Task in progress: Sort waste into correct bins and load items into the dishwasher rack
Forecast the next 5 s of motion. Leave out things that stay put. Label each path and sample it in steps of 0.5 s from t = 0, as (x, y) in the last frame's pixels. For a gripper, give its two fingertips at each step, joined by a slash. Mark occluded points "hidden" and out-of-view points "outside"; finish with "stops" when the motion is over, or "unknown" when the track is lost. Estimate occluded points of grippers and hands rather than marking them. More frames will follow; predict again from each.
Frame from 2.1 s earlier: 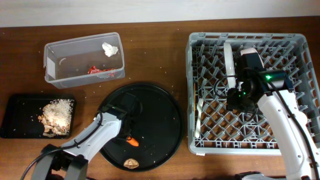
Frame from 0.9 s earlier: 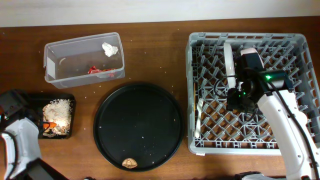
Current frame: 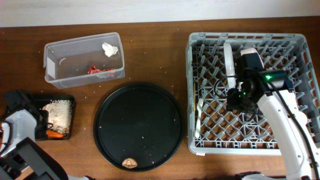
brown walnut shell: (130, 163) (130, 163) (130, 163) (131, 164) (136, 152) (136, 144) (134, 143) hidden (78, 127) stops
round black tray: (138, 127) (138, 127) (138, 127) (138, 127) (142, 115) (143, 108) stops
robot's left gripper: (42, 138)/(43, 123) (75, 129)/(82, 113) (124, 163)/(137, 151) (130, 167)/(144, 154) (133, 158)/(147, 145) (132, 143)/(139, 137) (131, 141)/(134, 138) (110, 126)/(113, 123) (60, 124)/(61, 123) (63, 132)/(67, 124) (74, 138)/(82, 125)

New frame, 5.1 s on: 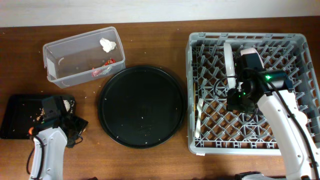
orange carrot: (46, 132) (45, 132) (43, 131) (42, 131) (42, 131) (42, 131) hidden hidden hidden (62, 134) (62, 134)
black rectangular food waste tray: (38, 116) (38, 116) (37, 116) (36, 115) (36, 115) (35, 115) (36, 115) (41, 117) (51, 118) stops
robot's left gripper: (74, 139)/(82, 126) (73, 139)/(81, 126) (73, 134)/(79, 126) (75, 134)/(78, 129) (71, 124)/(74, 119) (52, 125)/(54, 120) (57, 135)/(62, 124) (68, 136)/(71, 130) (76, 136)/(84, 125) (84, 106)/(109, 98) (90, 118)/(117, 117)
robot's right gripper: (232, 107)/(250, 109) (232, 107)/(250, 109) (232, 107)/(250, 109) (232, 107)/(250, 109) (232, 107)/(250, 109) (232, 107)/(250, 109) (232, 107)/(250, 109) (232, 107)/(250, 109) (229, 107)/(251, 109) (213, 96)/(238, 97) (230, 109)/(255, 115)

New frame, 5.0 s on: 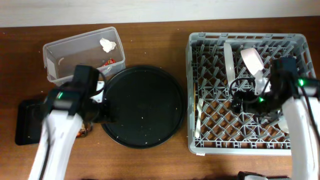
robot's left gripper: (89, 116)/(116, 115) (70, 118)/(100, 112) (66, 119)/(96, 112) (66, 120)/(95, 112) (66, 120)/(95, 112) (66, 120)/(95, 112) (66, 120)/(95, 112) (66, 120)/(95, 112) (65, 120)/(95, 112) (78, 120)/(104, 115) (82, 116)/(108, 113)
robot's right gripper: (231, 108)/(255, 113) (242, 112)/(272, 114) (242, 113)/(271, 114) (229, 118)/(258, 113) (228, 117)/(257, 112) (225, 106)/(252, 102) (223, 110)/(250, 107) stops

